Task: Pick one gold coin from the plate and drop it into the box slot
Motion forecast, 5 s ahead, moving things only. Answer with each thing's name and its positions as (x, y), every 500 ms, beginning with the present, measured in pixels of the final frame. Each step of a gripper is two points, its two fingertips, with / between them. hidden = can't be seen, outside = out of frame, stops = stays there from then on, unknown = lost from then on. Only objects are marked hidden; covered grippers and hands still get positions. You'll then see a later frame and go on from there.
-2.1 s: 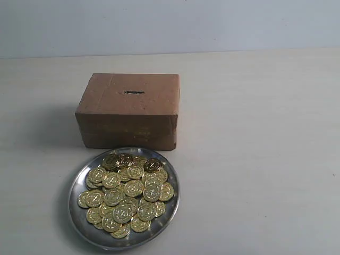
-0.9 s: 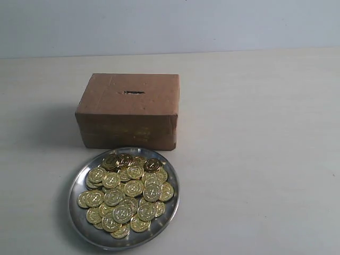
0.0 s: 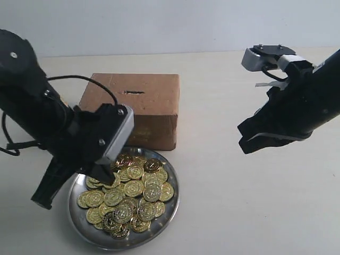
robot's left gripper: (111, 181)/(111, 181) (121, 204)/(120, 205) (131, 191)/(105, 211) (141, 198)/(114, 217) (139, 202)/(112, 220) (137, 205)/(109, 224) (137, 206)/(110, 223) (136, 207)/(112, 223) (141, 209)/(112, 225) (140, 211)/(112, 226) (141, 216)/(113, 229)

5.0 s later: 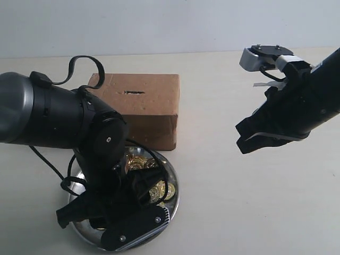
gold coin: hidden hidden hidden (95, 131) (94, 109) (106, 113) (113, 109) (131, 95) (134, 81) (129, 86) (133, 90)
robot's left gripper: (141, 216)/(113, 229) (139, 217)/(116, 228) (142, 181)/(123, 199) (102, 119)/(95, 144) (98, 95)/(95, 124) (110, 99)/(107, 128) (117, 95)/(115, 125) (97, 63)/(97, 125) (31, 83)/(37, 96) outside outside
robot's right gripper: (239, 149)/(239, 149) (239, 149)/(239, 149) (231, 141)/(231, 141) (167, 96)/(167, 96) (109, 119)/(125, 125) (100, 109)/(124, 117) (103, 104)/(114, 108) (121, 95)/(122, 95) (124, 63)/(125, 63) (125, 85)/(126, 85) (130, 88)/(130, 87)

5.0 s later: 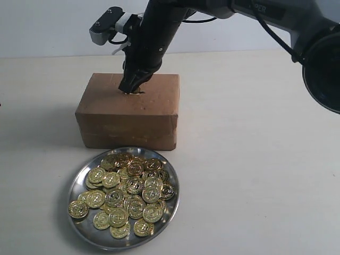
robot's right gripper: (130, 88)/(130, 87) (129, 90)/(138, 80) outside outside (316, 104)/(316, 104) outside outside outside outside outside outside

